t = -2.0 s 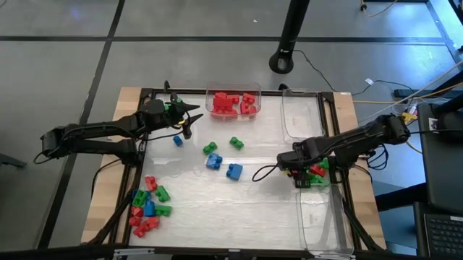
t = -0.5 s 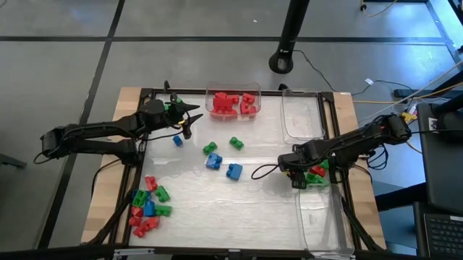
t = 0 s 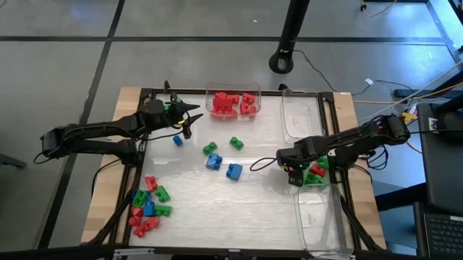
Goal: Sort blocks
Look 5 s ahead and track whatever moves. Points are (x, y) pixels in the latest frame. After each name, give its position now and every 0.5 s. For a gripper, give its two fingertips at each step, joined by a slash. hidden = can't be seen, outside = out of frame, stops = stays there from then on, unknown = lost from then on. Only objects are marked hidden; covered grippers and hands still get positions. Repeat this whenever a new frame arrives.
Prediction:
small red block: hidden hidden hidden hidden hidden hidden (253, 127) (247, 112) (243, 104) stops
robot's left gripper: (200, 107)/(203, 114) (200, 107)/(203, 114) (200, 107)/(203, 114) (200, 107)/(203, 114) (200, 107)/(203, 114) (200, 107)/(203, 114) (200, 107)/(203, 114) (200, 107)/(203, 114) (200, 107)/(203, 114) (203, 112)/(205, 120) (206, 124)/(208, 132)
robot's right gripper: (292, 175)/(294, 165) (292, 172)/(294, 162) (293, 171)/(294, 162) (293, 171)/(294, 164) (292, 170)/(292, 163) (272, 155)/(271, 149) (251, 123)/(251, 116) (250, 105)/(251, 98) (249, 107)/(252, 95) (243, 143)/(241, 129) (244, 160)/(241, 148)

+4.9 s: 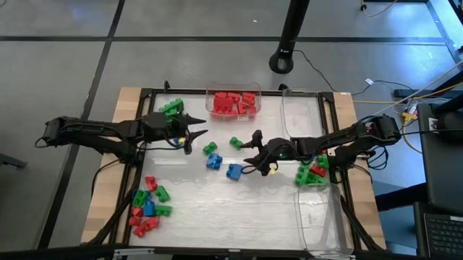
small red block: (150, 183) (150, 183) (150, 183) (150, 183) (150, 183) (150, 183) (158, 186) (166, 180) (169, 176) stops
robot's left gripper: (206, 122)/(208, 130) (202, 147)/(204, 155) (168, 165)/(173, 171) (158, 170)/(164, 176) (152, 175)/(159, 183) (146, 181)/(153, 190) (157, 181)/(163, 190) (163, 178)/(171, 186) (166, 170)/(175, 175) stops

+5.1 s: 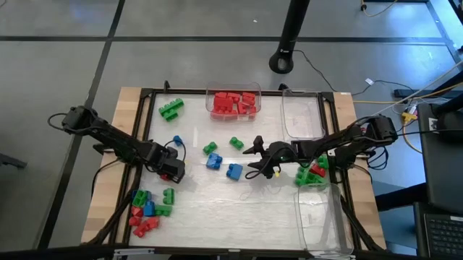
small red block: (166, 176) (173, 175) (202, 144) (215, 110) (220, 94) (221, 88) (218, 108) stops
robot's left gripper: (168, 171)/(173, 174) (177, 171)/(182, 175) (203, 146)/(207, 151) (218, 110)/(222, 115) (220, 93)/(225, 98) (221, 87)/(226, 92) (219, 86)/(227, 94) (217, 120)/(221, 133) (198, 160)/(201, 173) (194, 188)/(196, 201) (169, 221)/(171, 232)

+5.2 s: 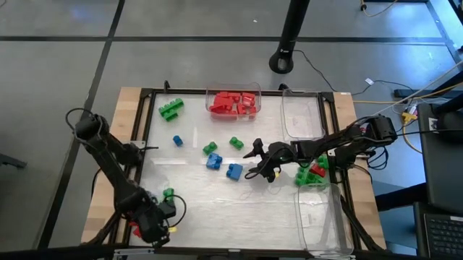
robot's left gripper: (163, 225)/(166, 235) (157, 221)/(157, 232) (157, 216)/(156, 227) (157, 216)/(157, 227) (156, 216)/(156, 227) (158, 215)/(157, 226) (156, 212)/(155, 228) (153, 217)/(152, 234) (153, 217)/(152, 234) (159, 217)/(160, 234) (157, 216)/(155, 234)

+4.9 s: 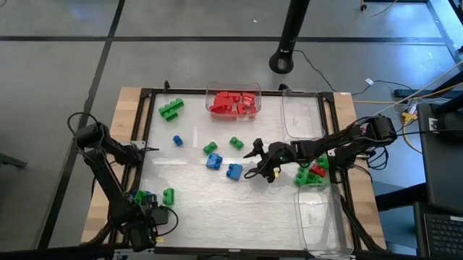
red block: hidden hidden hidden hidden hidden hidden (192, 196) (221, 147) (221, 102) (221, 96) (217, 95)
robot's left gripper: (158, 215)/(157, 232) (156, 217)/(155, 234) (156, 216)/(155, 233) (157, 216)/(156, 230) (156, 219)/(156, 228) (163, 222)/(164, 231) (196, 190)/(197, 199) (222, 141)/(224, 149) (220, 100)/(225, 107) (222, 93)/(227, 98) (217, 90)/(225, 97)

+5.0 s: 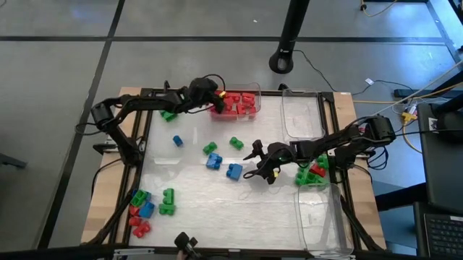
red block: (135, 209) (135, 209) (135, 209) hidden hidden hidden hidden hidden hidden (142, 201) (142, 201)
robot's left gripper: (217, 90)/(225, 97) (222, 101)/(228, 112) (210, 150)/(212, 164) (185, 181)/(189, 194) (168, 208)/(174, 220) (145, 223)/(153, 234) (139, 221)/(148, 232) (141, 222)/(149, 232) (141, 223)/(148, 234) (144, 226)/(147, 231) (149, 226)/(150, 229)

